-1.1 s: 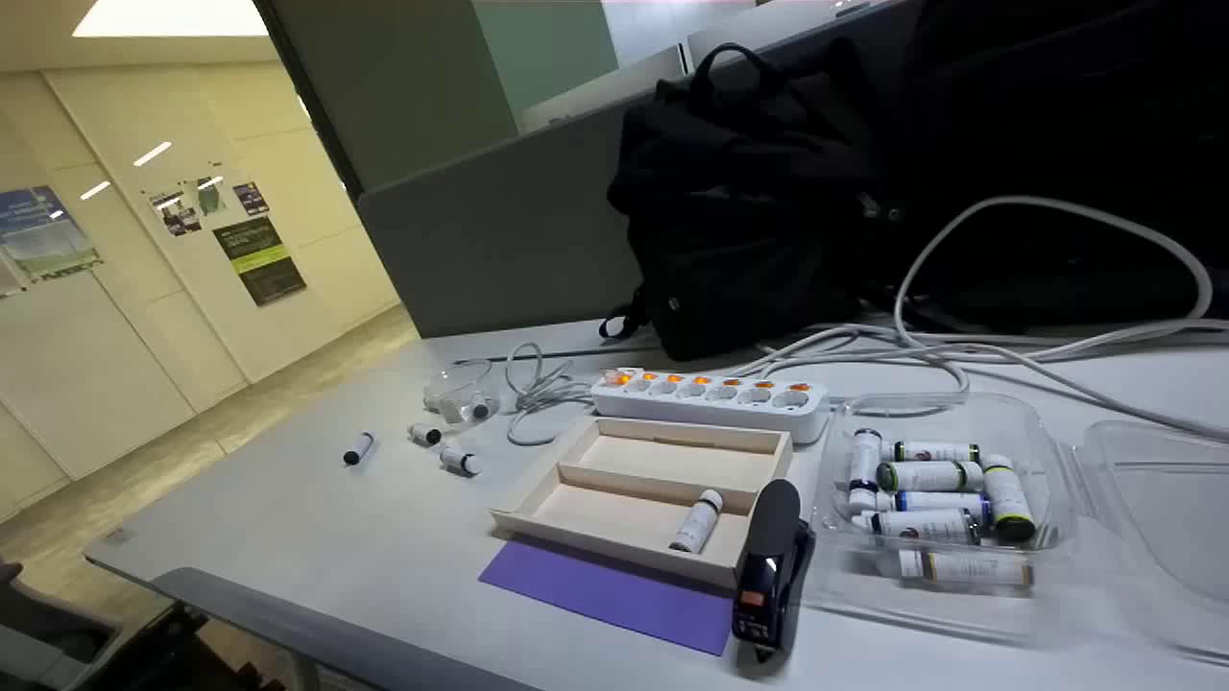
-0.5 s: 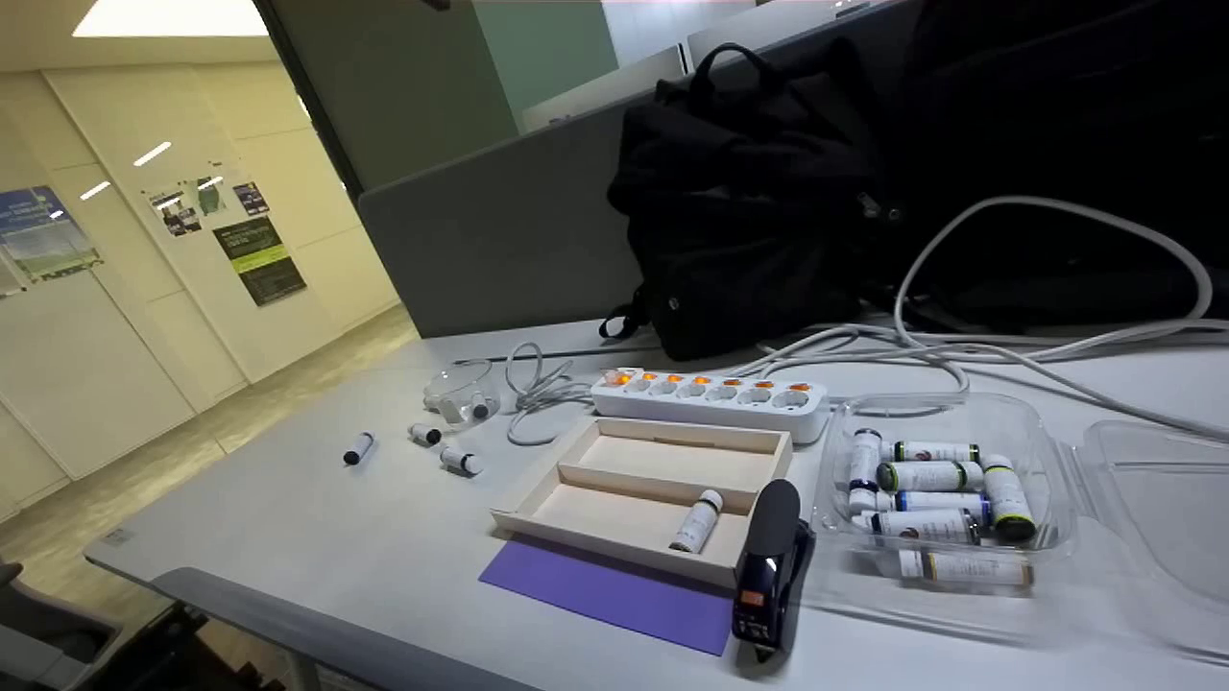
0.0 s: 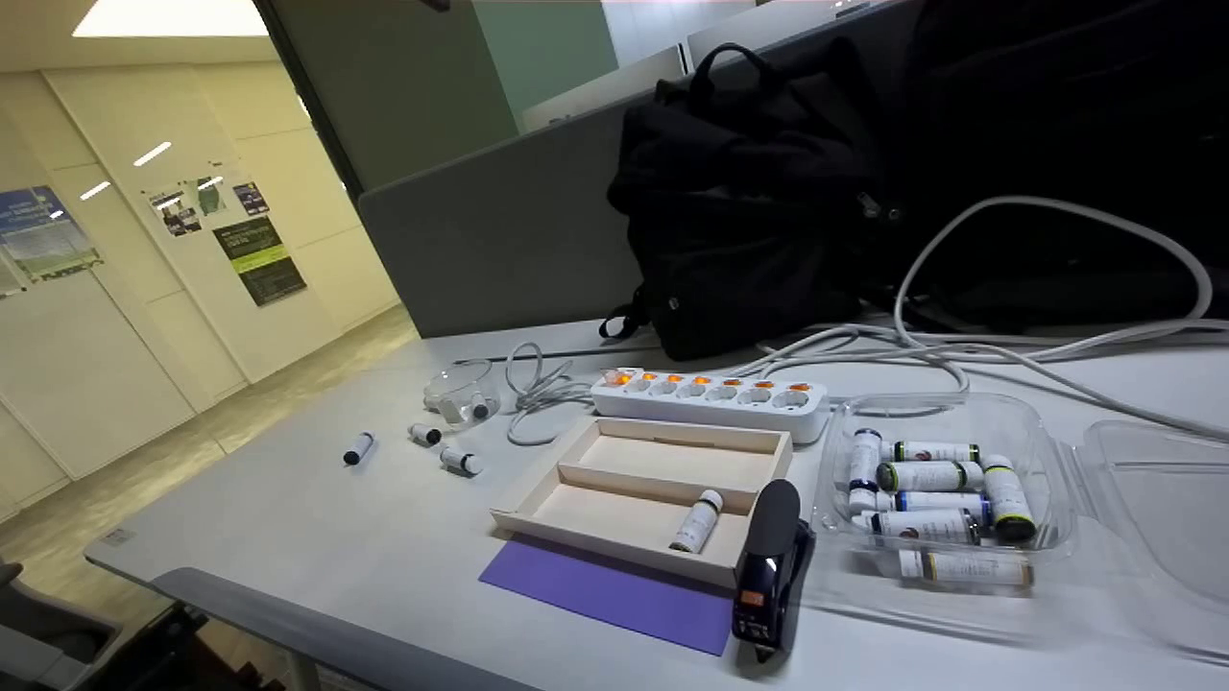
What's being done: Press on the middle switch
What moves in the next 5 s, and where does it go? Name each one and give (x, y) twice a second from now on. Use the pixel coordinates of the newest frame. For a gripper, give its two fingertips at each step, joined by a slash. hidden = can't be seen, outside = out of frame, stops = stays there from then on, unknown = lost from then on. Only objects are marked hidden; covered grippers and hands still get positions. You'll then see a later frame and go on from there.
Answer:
black two-finger robot gripper: (440, 8)/(570, 0) (492, 58)/(619, 38) (544, 61)/(668, 30) (614, 94)/(699, 68) (658, 151)/(697, 141) (680, 198)/(690, 196) (665, 189)/(675, 187) (666, 194)/(676, 192) (686, 230)/(693, 230) (704, 282)/(711, 282) (722, 333)/(729, 333)

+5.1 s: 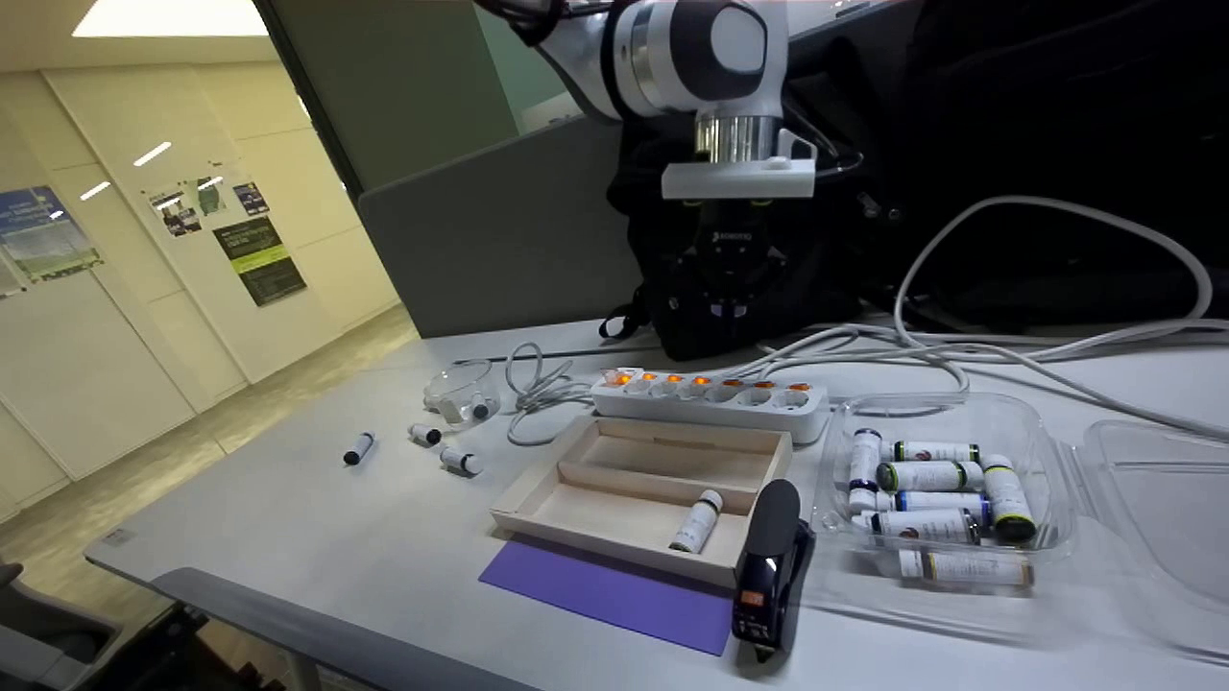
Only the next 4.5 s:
black two-finger robot gripper: (724, 340)/(732, 340) (730, 361)/(735, 361) (724, 362)/(730, 362) (727, 369)/(733, 369) (730, 377)/(737, 377) (732, 381)/(739, 381) (737, 377)/(745, 377) (746, 344)/(754, 344) (727, 317)/(735, 317) (709, 292)/(718, 292)

